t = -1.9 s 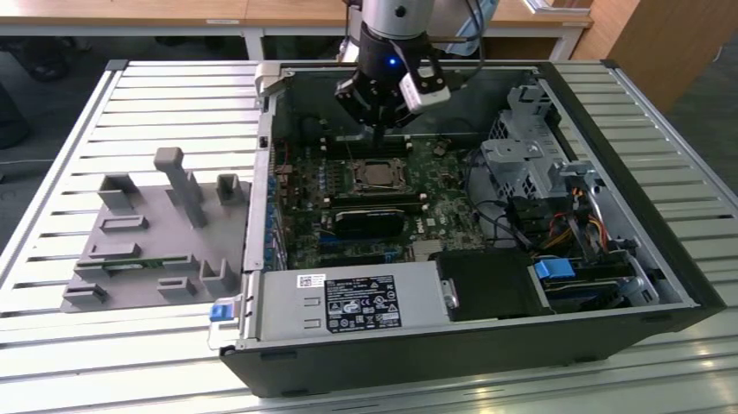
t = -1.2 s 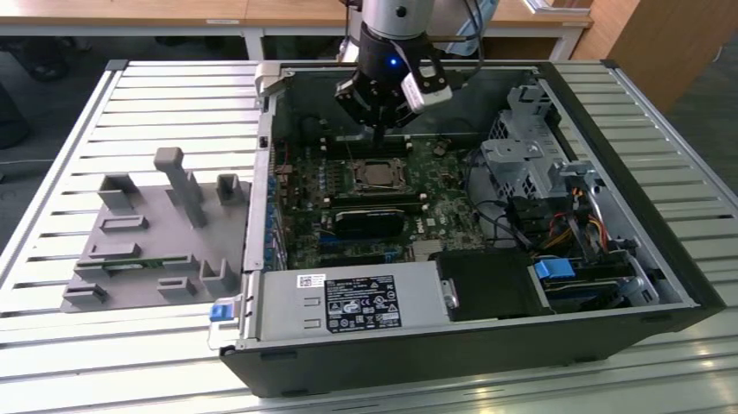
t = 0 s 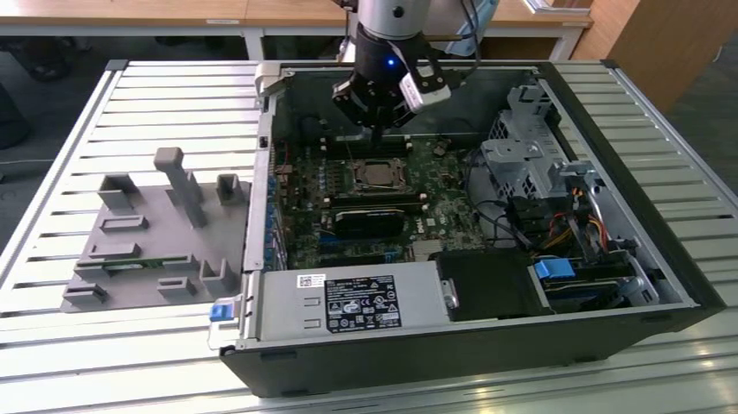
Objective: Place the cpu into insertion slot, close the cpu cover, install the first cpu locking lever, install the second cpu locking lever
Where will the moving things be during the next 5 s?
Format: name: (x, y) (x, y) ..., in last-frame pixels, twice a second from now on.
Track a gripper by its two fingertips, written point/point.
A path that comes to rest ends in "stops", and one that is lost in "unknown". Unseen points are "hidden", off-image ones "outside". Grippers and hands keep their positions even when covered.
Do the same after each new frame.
gripper: (375, 147)/(375, 147) (373, 148)/(373, 148) (373, 148)/(373, 148) (374, 148)/(373, 148) (371, 143)/(371, 143) (360, 144)/(359, 144) (353, 144)/(353, 144) (347, 144)/(347, 144) (343, 144)/(343, 144) (340, 143)/(340, 143) (338, 140)/(337, 140)

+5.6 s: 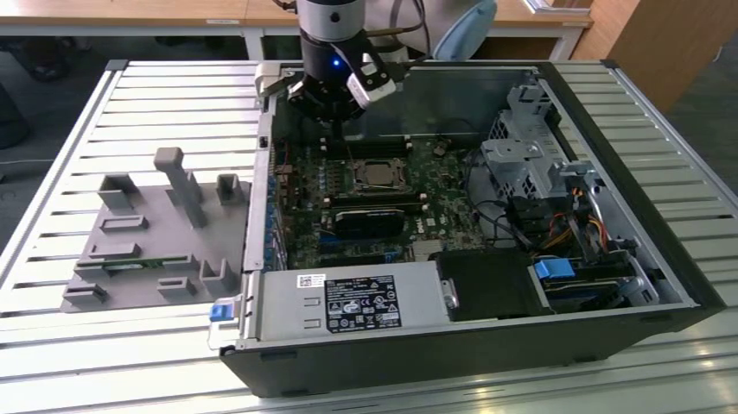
thin metal cpu locking lever: (349, 151) (351, 150) (354, 148) (362, 149) (367, 149) stops
gripper: (337, 139)/(336, 139) (341, 138)/(341, 138) (351, 137)/(351, 137) (363, 137)/(362, 137) (368, 137)/(367, 137) (368, 137)/(367, 137) (371, 139)/(370, 139) (374, 141)/(373, 141) (375, 142)/(374, 142) stops

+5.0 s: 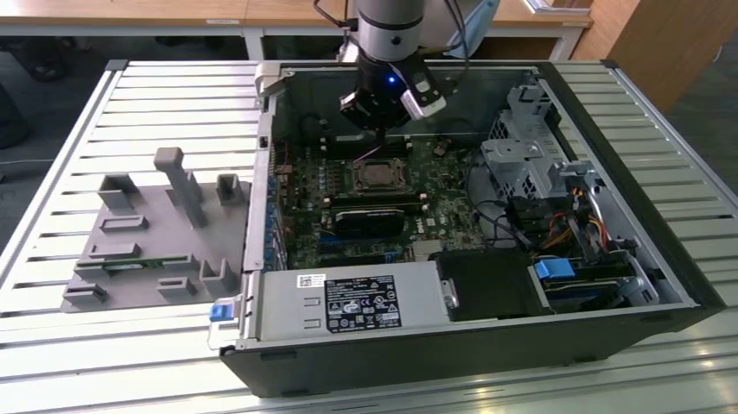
gripper: (379, 145)/(379, 145) (381, 147)/(380, 147) (383, 150)/(382, 150) (383, 152)/(383, 152) (383, 155)/(383, 155) stops

